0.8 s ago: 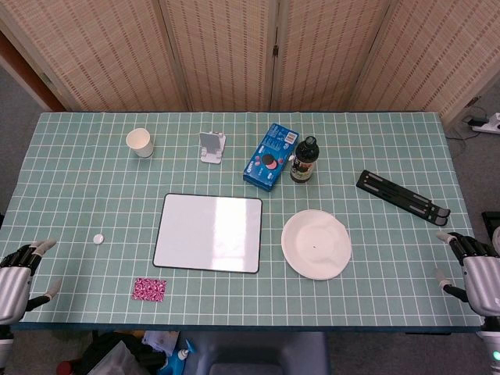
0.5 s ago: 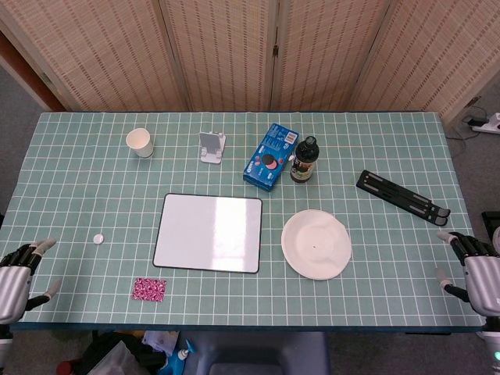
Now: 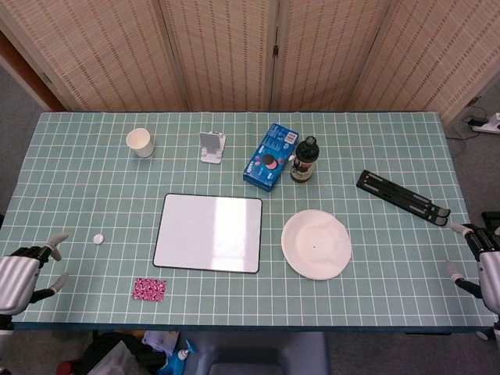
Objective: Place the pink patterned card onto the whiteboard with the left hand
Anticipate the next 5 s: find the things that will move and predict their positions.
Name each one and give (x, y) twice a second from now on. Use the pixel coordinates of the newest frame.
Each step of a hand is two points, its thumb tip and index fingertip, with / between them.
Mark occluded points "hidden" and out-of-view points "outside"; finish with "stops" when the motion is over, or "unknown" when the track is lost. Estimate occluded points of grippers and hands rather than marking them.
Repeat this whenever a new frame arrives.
pink patterned card: (148, 289) (148, 289) (148, 289) (148, 289) (148, 289) (148, 289) (148, 289) (148, 289) (152, 276) (170, 253) (190, 242)
left robot hand: (66, 276)/(67, 235) (99, 284)/(110, 248) (121, 294)/(137, 262) (138, 304)/(155, 275) (142, 305)/(157, 278) (143, 304)/(157, 278) (143, 303)/(156, 278) (142, 302)/(155, 278) (147, 289)/(158, 265) (165, 265)/(176, 242) (180, 252)/(195, 219)

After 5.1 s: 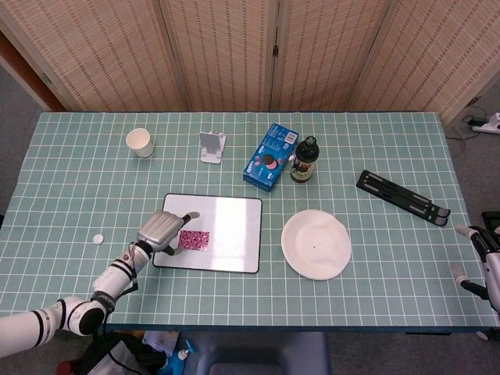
small white round magnet: (98, 239) (98, 239) (98, 239) (98, 239) (98, 239) (98, 238) (99, 236) (126, 228) (167, 228) (187, 235) (195, 239)
left robot hand: (182, 250)/(198, 215) (137, 251)/(148, 224) (103, 249)/(111, 227) (101, 249)/(104, 230) (100, 246)/(101, 232) (100, 245)/(100, 232) (101, 243)/(100, 230) (127, 235)/(127, 221) (167, 234)/(169, 220) (187, 242)/(190, 228) (192, 246)/(200, 228)

